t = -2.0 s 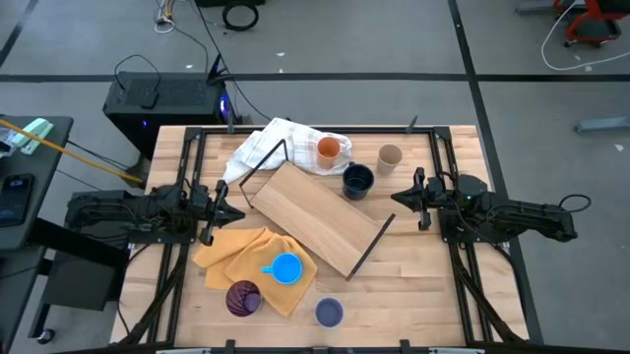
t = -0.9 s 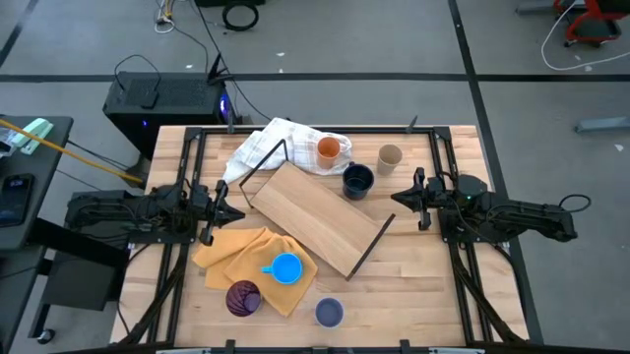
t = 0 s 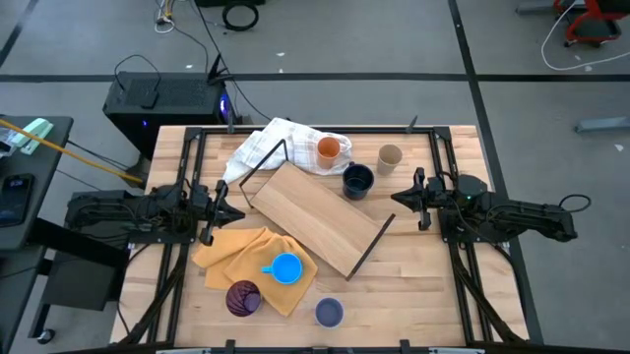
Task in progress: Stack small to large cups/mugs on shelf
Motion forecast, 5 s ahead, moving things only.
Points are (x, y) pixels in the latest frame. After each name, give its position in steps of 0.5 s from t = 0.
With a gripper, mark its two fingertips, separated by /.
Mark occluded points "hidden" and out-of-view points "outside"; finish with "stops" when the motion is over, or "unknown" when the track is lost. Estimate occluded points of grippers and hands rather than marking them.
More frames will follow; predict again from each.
robot's left gripper: (245, 215)/(245, 217) (245, 215)/(245, 216) (244, 213)/(243, 215) (227, 201)/(227, 203) (204, 170)/(203, 173) (212, 150)/(212, 154) (232, 148)/(231, 153) (231, 146)/(230, 151) (231, 146)/(231, 151) (254, 134)/(254, 140) (269, 127)/(269, 132)
robot's right gripper: (391, 197)/(391, 196) (398, 185)/(398, 184) (431, 151)/(431, 150) (410, 106)/(410, 104) (391, 110)/(391, 109) (389, 142)/(389, 141) (377, 174)/(376, 165) (343, 163)/(341, 148) (305, 138)/(308, 126) (342, 112)/(347, 103) (352, 127)/(355, 118)

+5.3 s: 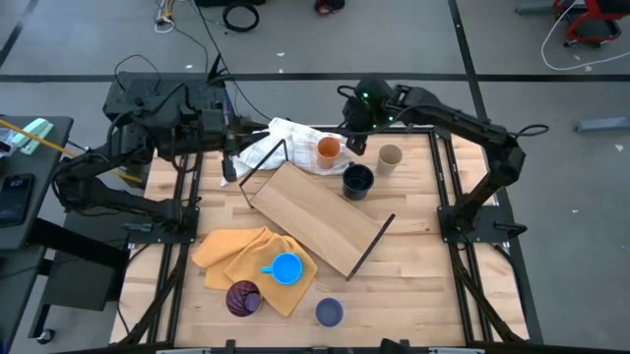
robot's right gripper: (341, 137)/(344, 129) (332, 144)/(336, 138) (327, 145)/(330, 139) (332, 134)/(337, 129) (331, 138)/(335, 132) (331, 139)/(335, 134) (331, 139)/(335, 134) (316, 158)/(317, 151) (331, 121)/(335, 114) (321, 141)/(323, 134) (338, 154)/(330, 144)

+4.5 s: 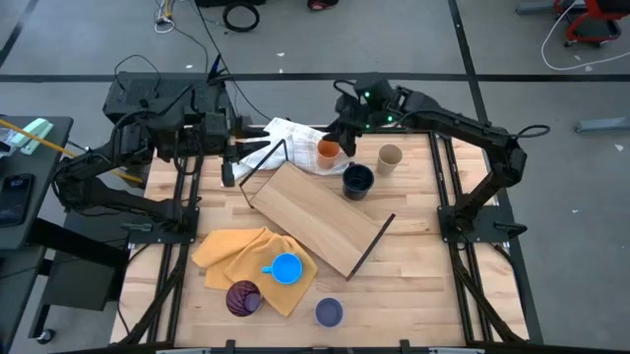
orange cup: (328, 152) (328, 152) (328, 152) (328, 152) (328, 152) (328, 152) (328, 152) (323, 156) (322, 152) (319, 150) (311, 155)
robot's right gripper: (321, 141)/(323, 134) (338, 154)/(330, 144) (330, 175)/(324, 165) (319, 143)/(323, 135) (331, 143)/(336, 136) (327, 145)/(336, 136) (326, 148)/(334, 141) (328, 143)/(329, 142) (328, 140)/(328, 140) (329, 138)/(329, 138) (316, 133)/(316, 133)

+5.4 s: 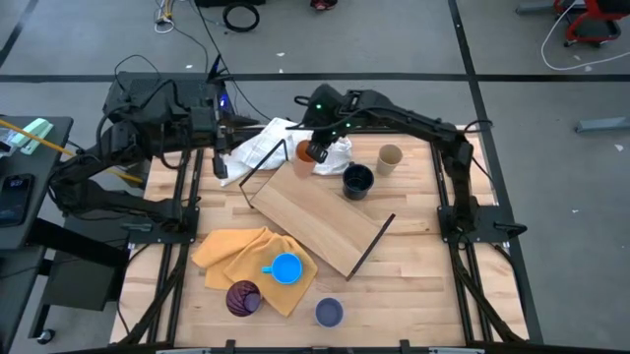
orange cup: (305, 159) (298, 160) (293, 164) (294, 170) stops
robot's right gripper: (311, 144)/(311, 144) (303, 147)/(303, 147) (299, 149)/(299, 149) (298, 154)/(298, 154) (299, 153)/(299, 153) (298, 155)/(298, 155) (297, 158)/(297, 158) (297, 158)/(297, 158) (296, 159)/(297, 157) stops

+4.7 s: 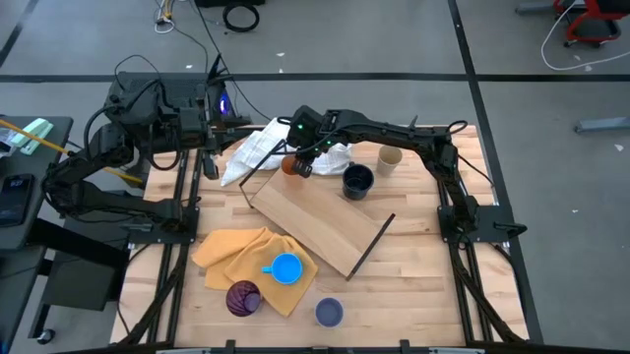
robot's right gripper: (295, 159)/(296, 156) (290, 154)/(292, 150) (328, 146)/(331, 140) (377, 140)/(381, 136) (389, 155)/(396, 150) (392, 149)/(401, 143) (394, 148)/(402, 142) (392, 156)/(402, 149) stops

